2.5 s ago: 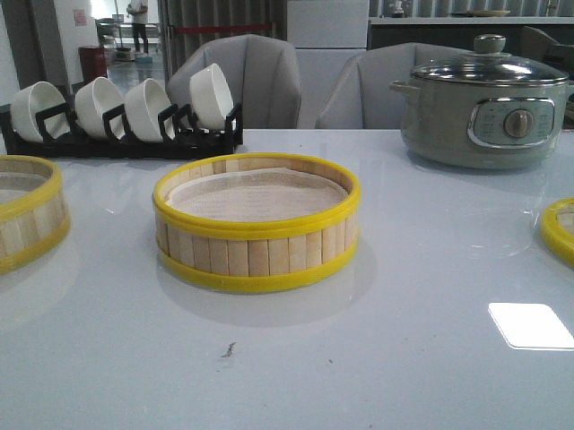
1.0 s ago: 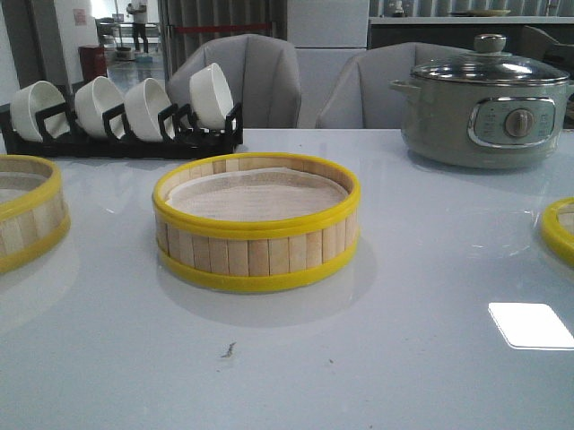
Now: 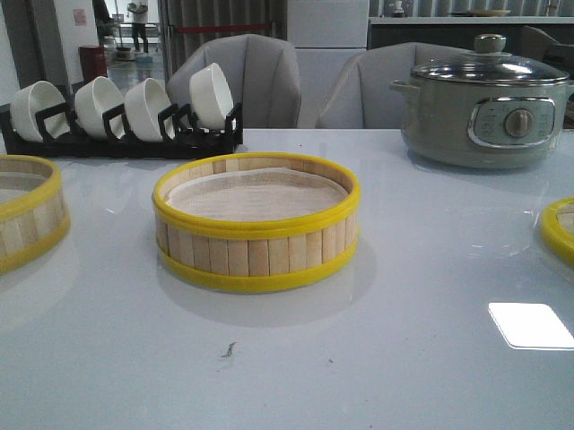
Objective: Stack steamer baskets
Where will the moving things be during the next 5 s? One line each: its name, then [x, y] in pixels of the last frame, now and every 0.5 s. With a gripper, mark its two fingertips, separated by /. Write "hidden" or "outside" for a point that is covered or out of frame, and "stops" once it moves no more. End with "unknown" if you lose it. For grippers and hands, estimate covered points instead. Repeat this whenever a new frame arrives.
bamboo steamer basket with yellow rims: [25, 212] [25, 212] [25, 212] [25, 212] [25, 212] [23, 210] [105, 142] [188, 154] [246, 168] [251, 168] [255, 168]
robot's left gripper: outside outside outside/[35, 159] [45, 198]/[86, 198] [53, 234]/[93, 234] [68, 230]/[80, 230] [191, 144]/[203, 145] [339, 157]/[352, 159] [351, 183]/[363, 186] [359, 186]/[372, 189] [349, 180]/[376, 187]

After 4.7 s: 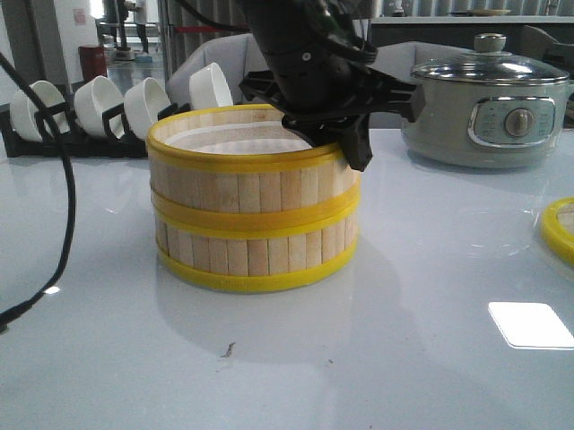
robot's left gripper: [359, 186]/[372, 189] [339, 162]/[376, 173] outside outside outside outside outside stops

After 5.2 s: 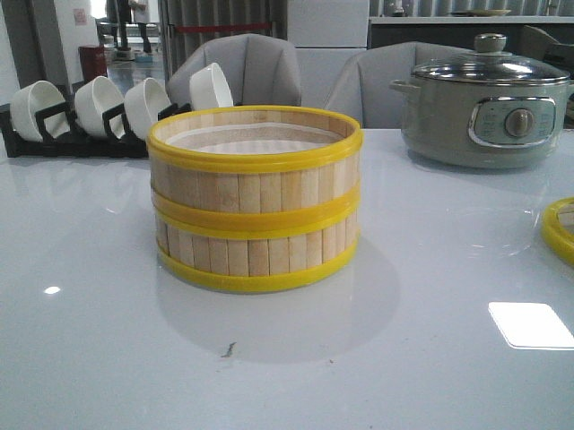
woven steamer lid with yellow rim: [561, 230] [561, 230] [561, 230] [561, 230] [560, 230] [557, 228] [537, 161] [428, 52] [284, 87] [253, 119] [254, 125]
robot's right gripper: outside outside outside outside outside outside outside outside [279, 28]/[300, 29] [264, 61]/[284, 61] [264, 61]/[284, 61]

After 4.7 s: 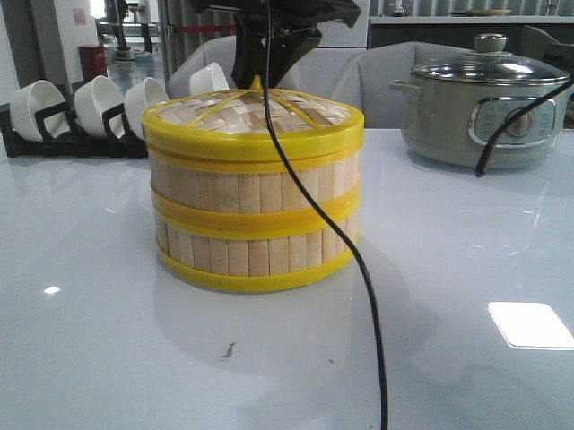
robot's right gripper: [264, 61]/[284, 61] [265, 61]/[286, 61] [265, 58]/[297, 55] outside outside outside outside stops

